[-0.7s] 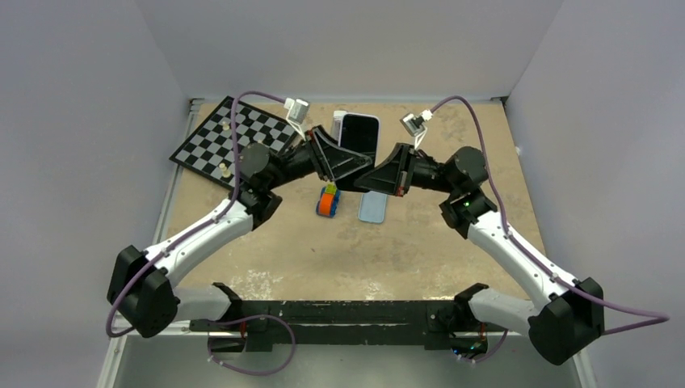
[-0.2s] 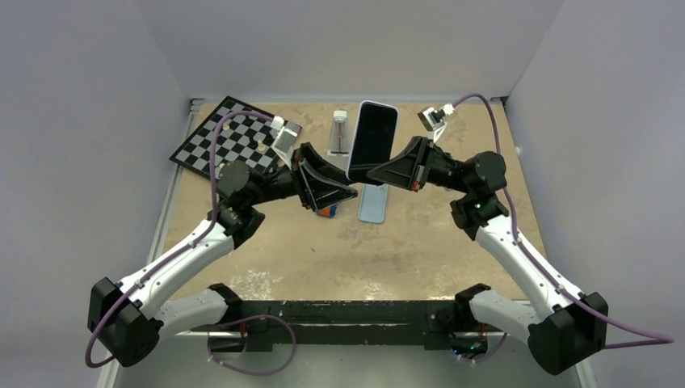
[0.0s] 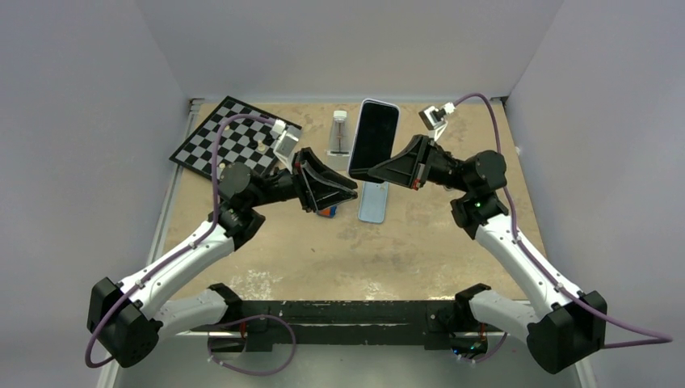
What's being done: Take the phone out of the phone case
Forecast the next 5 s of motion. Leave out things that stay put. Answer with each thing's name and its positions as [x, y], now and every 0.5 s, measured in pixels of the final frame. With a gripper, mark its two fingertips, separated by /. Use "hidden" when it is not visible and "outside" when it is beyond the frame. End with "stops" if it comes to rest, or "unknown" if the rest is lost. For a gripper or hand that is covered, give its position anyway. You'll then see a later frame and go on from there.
black smartphone: [374, 141] [376, 138] [377, 137] [377, 141] [389, 155] [430, 177] [477, 194] stops
lavender phone case: [374, 141] [376, 138] [377, 137] [376, 141] [364, 145] [350, 150] [347, 162] [345, 176] [346, 183] [349, 182] [352, 182]
robot's left gripper: [356, 184]/[357, 192] [358, 178]/[359, 183] [360, 167]/[362, 170] [366, 160]/[366, 161] [328, 153]/[331, 154] [339, 165]/[341, 167] [332, 185]/[333, 187] [326, 195]/[327, 198] [328, 196]/[329, 199] [331, 196]/[333, 199] [334, 197]/[335, 199]
robot's right gripper: [369, 171]/[369, 171] [369, 169]/[369, 169] [370, 167]/[369, 167] [369, 170]/[369, 170] [374, 193]/[374, 193] [425, 193]/[425, 194] [460, 211]/[461, 212] [460, 200]/[461, 201] [458, 197]/[459, 200] stops

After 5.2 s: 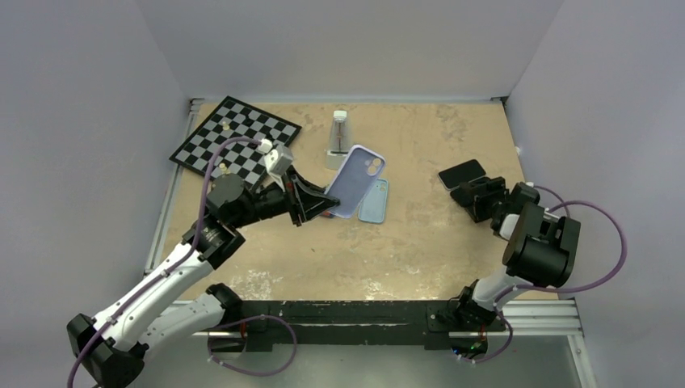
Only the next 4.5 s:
lavender phone case: [354, 181] [372, 183] [373, 202] stops
robot's left gripper: [338, 196]/[339, 199] [356, 197]/[357, 198] [364, 214]/[366, 214] [366, 206]/[368, 205] [372, 208]/[375, 207] [372, 208]/[374, 207] [367, 211]/[374, 207] [350, 210]/[374, 202] [336, 169]/[363, 172] [260, 128]/[295, 135]
robot's right gripper: [461, 184]/[464, 201] [462, 194]/[472, 213] [434, 184]/[451, 194] [433, 193]/[451, 202] [433, 193]/[451, 202] [431, 194]/[450, 203] [431, 194]/[449, 203] [431, 194]/[450, 203] [446, 186]/[470, 192] [474, 169]/[509, 171]

